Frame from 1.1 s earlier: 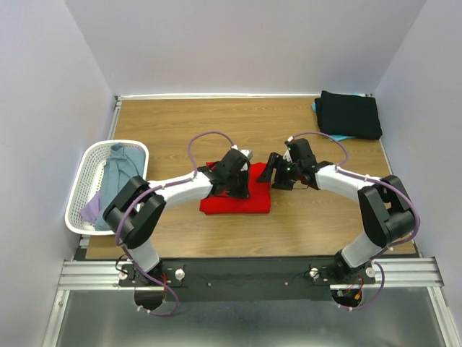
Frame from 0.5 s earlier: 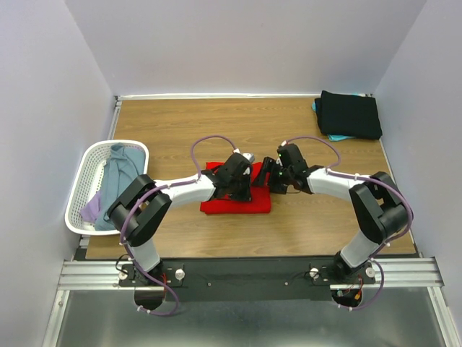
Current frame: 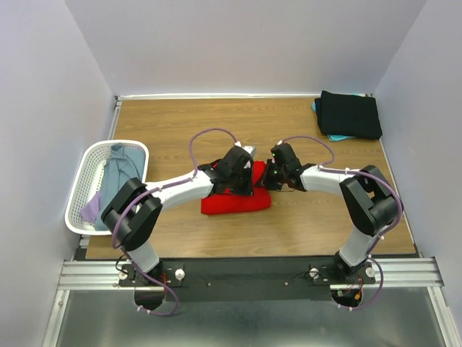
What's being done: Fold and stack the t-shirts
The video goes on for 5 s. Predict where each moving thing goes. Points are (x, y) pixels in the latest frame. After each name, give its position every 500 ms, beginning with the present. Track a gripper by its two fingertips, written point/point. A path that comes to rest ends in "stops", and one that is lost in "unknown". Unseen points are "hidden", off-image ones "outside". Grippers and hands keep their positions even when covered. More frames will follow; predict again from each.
red folded t-shirt: (236, 188) (246, 173) (273, 149) (298, 127) (312, 111) (319, 105) (327, 100) (335, 101) (341, 111) (343, 112) (345, 112)
robot's left gripper: (254, 193)/(254, 193) (241, 157)/(241, 157) (235, 159)/(235, 159) (232, 158)/(232, 158) (231, 155)/(231, 155) (231, 156)/(231, 156) (233, 153)/(233, 153) (233, 154)/(233, 154) (234, 154)/(234, 154) (235, 155)/(235, 155) (233, 150)/(233, 150)
robot's right gripper: (257, 186)/(257, 186) (264, 172)/(264, 172) (293, 141)/(293, 141) (315, 113)/(315, 113) (325, 92)/(325, 92) (329, 88)/(329, 88) (343, 83)/(343, 83) (352, 83)/(352, 83) (352, 95)/(370, 94) (348, 92)/(371, 93) (296, 113)/(317, 116)

